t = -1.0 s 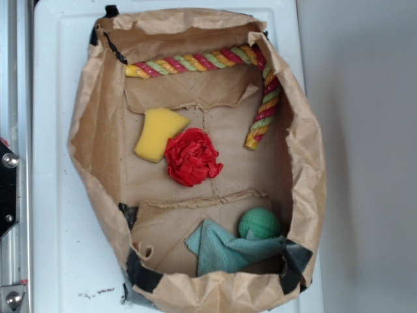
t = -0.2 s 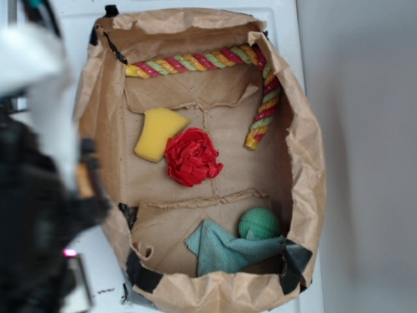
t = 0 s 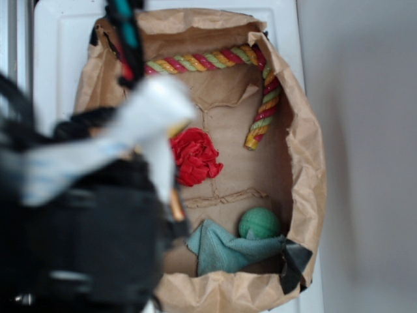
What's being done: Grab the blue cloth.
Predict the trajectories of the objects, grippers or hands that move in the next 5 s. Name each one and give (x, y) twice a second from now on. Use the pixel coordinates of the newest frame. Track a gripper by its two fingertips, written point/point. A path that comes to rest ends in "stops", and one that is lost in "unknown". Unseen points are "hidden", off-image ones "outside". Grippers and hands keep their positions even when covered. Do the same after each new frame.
black robot gripper: (173, 130)/(178, 218) (219, 98)/(179, 151) (223, 127)/(176, 166) (217, 181)/(168, 214) (210, 187)/(163, 222) (201, 189)/(155, 224) (212, 205)/(169, 238) (247, 205)/(205, 233) (257, 205)/(220, 228) (249, 212)/(229, 224) (244, 215)/(232, 223)

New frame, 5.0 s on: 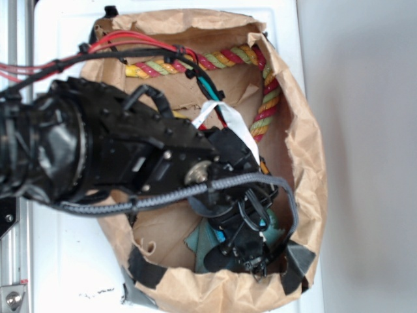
blue cloth: (229, 250) (229, 251) (229, 252) (229, 252) (229, 252) (229, 252) (229, 252) (228, 254) (227, 255) (224, 253) (212, 251)
green ball: (259, 227) (259, 226) (259, 226) (259, 226) (259, 226) (259, 226) (259, 226) (261, 230) (261, 230) (257, 226) (251, 224)
black robot gripper: (244, 215)/(232, 223) (235, 201)/(221, 211) (229, 161)/(204, 178) (239, 149)/(200, 174) (223, 160)/(179, 189) (224, 187)/(182, 216) (228, 215)/(186, 245) (237, 226)/(196, 254) (233, 237)/(212, 252) (227, 239)/(213, 249) (208, 236)/(197, 244)

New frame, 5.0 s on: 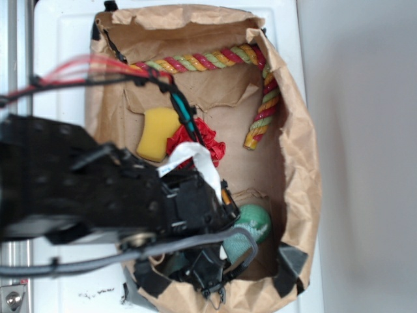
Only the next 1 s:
blue cloth: (212, 251) (219, 199) (212, 177)
green ball: (251, 224) (242, 223) (214, 217)
black robot gripper: (208, 236)/(197, 244) (233, 181)/(221, 190) (251, 151)/(239, 160)

